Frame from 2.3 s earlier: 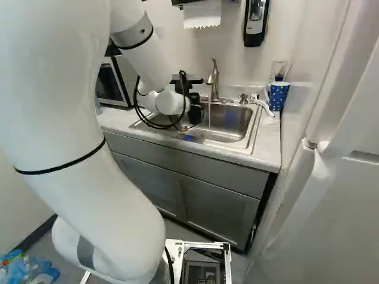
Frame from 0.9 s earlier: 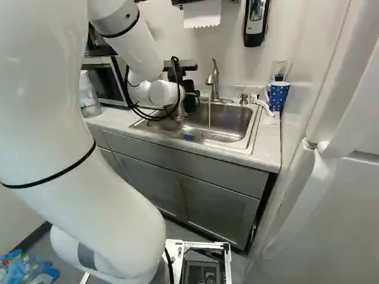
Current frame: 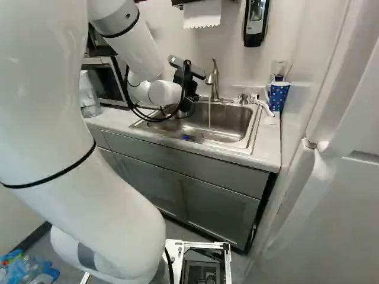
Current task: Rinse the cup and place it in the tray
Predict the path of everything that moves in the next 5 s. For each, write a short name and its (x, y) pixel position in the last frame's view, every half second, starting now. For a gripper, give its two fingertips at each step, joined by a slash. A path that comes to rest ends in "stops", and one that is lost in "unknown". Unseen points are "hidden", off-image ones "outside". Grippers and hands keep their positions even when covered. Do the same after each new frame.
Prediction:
robot gripper: (185, 92)/(197, 98) (186, 91)/(195, 100) (188, 89)/(194, 101) (189, 88)/(192, 102) (191, 88)/(190, 102) (192, 88)/(189, 102) (193, 88)/(188, 101) (194, 89)/(187, 101) (194, 89)/(188, 101) (192, 88)/(190, 102) (190, 88)/(192, 102)

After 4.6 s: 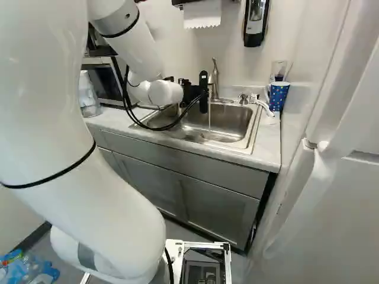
dark blue cup: (187, 94) (187, 95) (188, 96) (188, 98) (188, 99) (189, 99) (189, 99) (189, 99) (187, 97) (180, 91) (172, 84)
robot gripper: (191, 88)/(190, 102) (189, 88)/(192, 102) (188, 89)/(194, 101) (186, 90)/(195, 100) (185, 91)/(196, 99) (184, 93)/(197, 98) (183, 94)/(197, 96) (183, 94)/(197, 96) (181, 92)/(195, 93) (174, 85)/(188, 87) (166, 79)/(179, 80)

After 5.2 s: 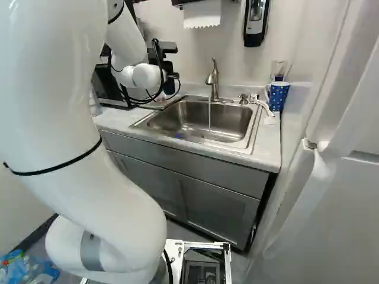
dark blue cup: (169, 82) (163, 81) (160, 84) (159, 88) (160, 91) stops
robot gripper: (162, 76)/(176, 78) (156, 76)/(170, 77) (153, 79)/(167, 81) (153, 83)/(167, 84) (153, 85)/(167, 87) (153, 86)/(169, 88) (151, 85)/(173, 88) (149, 82)/(174, 84) (148, 77)/(174, 80) (148, 72)/(174, 75) (148, 67)/(174, 69)

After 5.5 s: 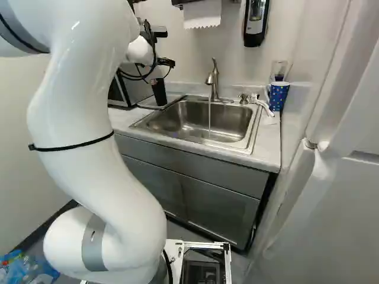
robot gripper: (148, 62)/(174, 64) (156, 62)/(182, 64) (163, 62)/(190, 64) (168, 62)/(195, 64) (172, 62)/(198, 64) (177, 55)/(204, 57) (183, 48)/(210, 50) (188, 46)/(215, 48) (190, 46)/(217, 48) stops

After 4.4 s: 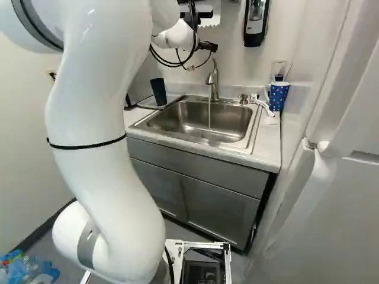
robot gripper: (191, 46)/(217, 48) (191, 48)/(217, 50) (191, 50)/(217, 52) (191, 51)/(217, 52) (190, 52)/(217, 53) (189, 53)/(216, 55) (186, 53)/(214, 56) (183, 52)/(210, 55) (180, 51)/(207, 53) (177, 59)/(204, 62) (174, 68)/(202, 72)

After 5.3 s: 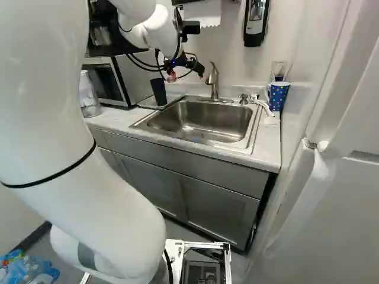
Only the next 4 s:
robot gripper: (173, 74)/(201, 78) (171, 85)/(198, 88) (170, 95)/(197, 98) (175, 99)/(203, 102) (180, 100)/(208, 103) (185, 101)/(212, 104) (188, 101)/(216, 104) stops

